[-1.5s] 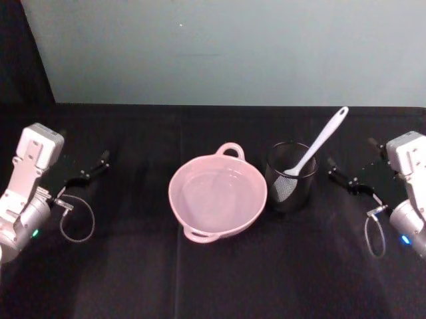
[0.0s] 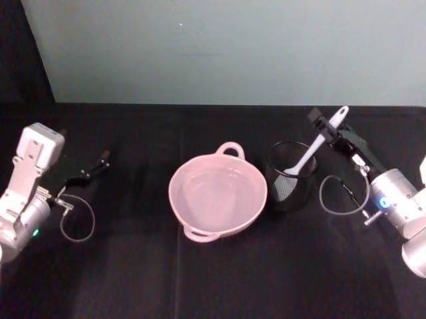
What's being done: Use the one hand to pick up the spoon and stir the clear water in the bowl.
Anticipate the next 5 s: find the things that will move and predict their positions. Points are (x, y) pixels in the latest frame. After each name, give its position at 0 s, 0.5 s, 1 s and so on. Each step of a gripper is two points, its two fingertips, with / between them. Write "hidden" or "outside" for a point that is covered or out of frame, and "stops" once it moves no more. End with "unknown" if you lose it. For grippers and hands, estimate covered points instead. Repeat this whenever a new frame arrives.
white spatula spoon: (309, 156) (309, 156) (306, 150) (304, 129) (304, 111) (304, 98) (292, 101) (238, 117) (212, 148) (201, 162) (208, 147)
robot's right gripper: (311, 114)/(332, 120) (321, 113)/(332, 116) (324, 110)/(328, 111) (311, 82)/(316, 81) (301, 55)/(306, 53) (301, 49)/(307, 47) (298, 52)/(303, 49) (222, 69)/(227, 66) (199, 111)/(204, 108) (188, 127)/(193, 123) (192, 108)/(197, 105)

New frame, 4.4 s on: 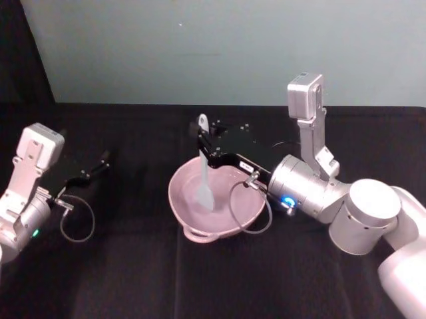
white spatula spoon: (204, 165) (206, 151) (207, 148) (202, 154) (196, 160) (196, 145) (228, 138) (243, 155) (213, 160) (195, 153) (204, 149)
robot's right gripper: (192, 128)/(196, 125) (188, 111)/(192, 108) (225, 106)/(229, 103) (229, 122)/(233, 119) (190, 125)/(195, 122) (183, 106)/(187, 103) (219, 97)/(224, 94) (236, 114)/(240, 111) (198, 124)/(203, 120) (173, 114)/(178, 111) (202, 102)/(207, 99)

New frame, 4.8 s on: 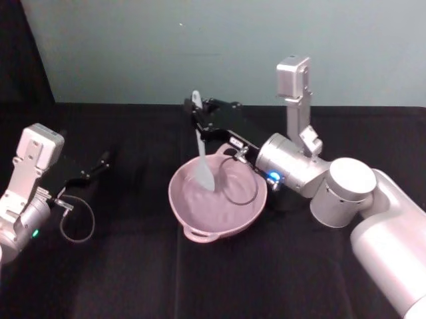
white spatula spoon: (201, 144) (209, 157) (217, 170) (226, 165) (236, 159) (245, 154) (235, 149) (225, 144) (214, 139) (234, 151) (216, 161)
robot's right gripper: (185, 104)/(189, 102) (221, 110)/(225, 108) (205, 129)/(209, 126) (186, 115)/(191, 112) (213, 99)/(217, 97) (239, 111)/(243, 108) (209, 124)/(213, 121) (180, 112)/(184, 110) (203, 97)/(207, 94) (229, 107)/(234, 105) (204, 122)/(208, 119)

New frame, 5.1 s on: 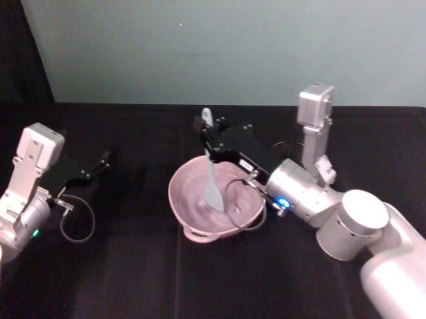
white spatula spoon: (210, 163) (196, 149) (219, 140) (234, 150) (214, 148) (194, 145) (220, 140) (222, 152) (230, 130) (264, 130) (299, 130)
robot's right gripper: (196, 121)/(200, 118) (176, 105)/(180, 103) (208, 96)/(212, 93) (225, 110)/(230, 107) (181, 124)/(185, 121) (163, 105)/(168, 102) (206, 96)/(210, 94) (211, 108)/(215, 105) (220, 81)/(225, 78) (284, 38)/(289, 35) (319, 67)/(325, 65)

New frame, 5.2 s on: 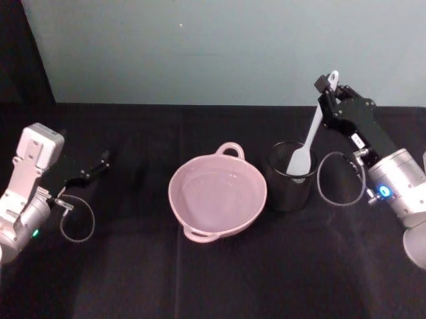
white spatula spoon: (313, 130) (308, 147) (304, 154) (302, 156) (303, 157) (305, 157) stops
robot's right gripper: (319, 81)/(324, 80) (328, 99)/(332, 99) (321, 106)/(324, 106) (316, 107)/(320, 107) (312, 105)/(328, 107) (318, 114)/(344, 117) (330, 106)/(366, 103) (348, 164)/(392, 150) (353, 184)/(393, 168) (336, 156)/(375, 140) (331, 160)/(370, 144)

